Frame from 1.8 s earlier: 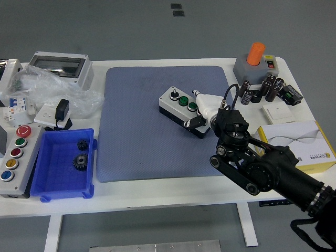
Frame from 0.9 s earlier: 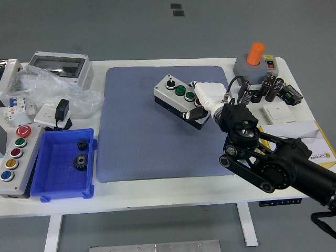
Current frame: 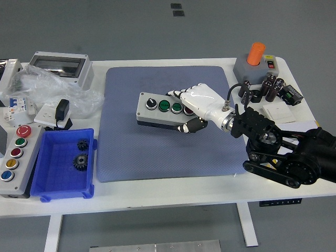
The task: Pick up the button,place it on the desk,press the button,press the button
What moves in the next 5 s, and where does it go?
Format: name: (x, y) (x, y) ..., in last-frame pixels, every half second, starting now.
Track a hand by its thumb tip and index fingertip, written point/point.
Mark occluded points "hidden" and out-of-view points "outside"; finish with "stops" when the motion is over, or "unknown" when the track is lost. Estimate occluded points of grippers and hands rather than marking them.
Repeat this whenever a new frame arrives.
grey four-button control box: (168, 112) (169, 120) (169, 124) (173, 124) (178, 124) (182, 124) (182, 122) (183, 120) (185, 121) (188, 122) (188, 121)
right robot hand: (175, 128)/(167, 94) (175, 136)/(167, 103) (179, 139)/(167, 108) (183, 138)/(170, 108) (186, 138)/(176, 108) (191, 138)/(182, 108) (195, 137)/(183, 105) (196, 133)/(183, 101) (199, 132)/(185, 101) (201, 133)/(188, 101) (202, 133)/(189, 101)

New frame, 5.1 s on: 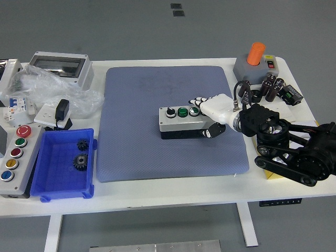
right robot hand: (202, 133)/(189, 101) (202, 133)/(190, 102) (207, 131)/(192, 101) (210, 125)/(196, 93) (219, 100)/(212, 65) (236, 92)/(233, 61) (219, 117)/(212, 91) (219, 120)/(211, 102) (219, 124)/(210, 110) (221, 119)/(211, 104) (232, 82)/(227, 64)

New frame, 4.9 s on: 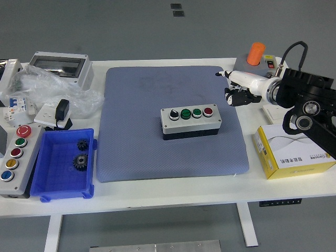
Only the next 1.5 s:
right robot hand: (226, 91)/(216, 75) (256, 44)/(271, 22) (283, 19)/(301, 3) (302, 22)/(314, 9)

